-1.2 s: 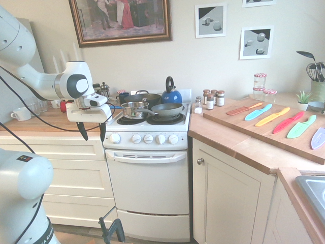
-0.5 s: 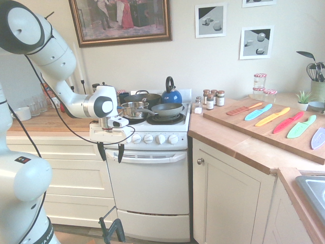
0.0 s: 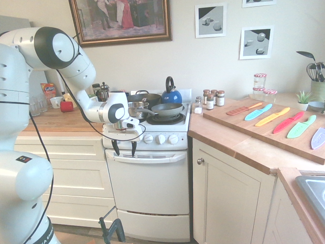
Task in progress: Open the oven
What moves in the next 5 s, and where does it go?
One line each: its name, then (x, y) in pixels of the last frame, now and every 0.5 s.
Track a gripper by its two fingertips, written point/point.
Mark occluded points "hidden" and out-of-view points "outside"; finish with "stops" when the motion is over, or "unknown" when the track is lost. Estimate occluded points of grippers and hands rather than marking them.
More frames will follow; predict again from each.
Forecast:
robot gripper: (118, 156)/(133, 157) (124, 155)/(139, 156) (130, 156)/(145, 156) (137, 159)/(151, 159) (142, 161)/(157, 160) (146, 161)/(161, 160) (145, 160)/(160, 159) (140, 159)/(155, 159) (141, 162)/(156, 162) (142, 162)/(157, 161) (145, 165)/(160, 164)

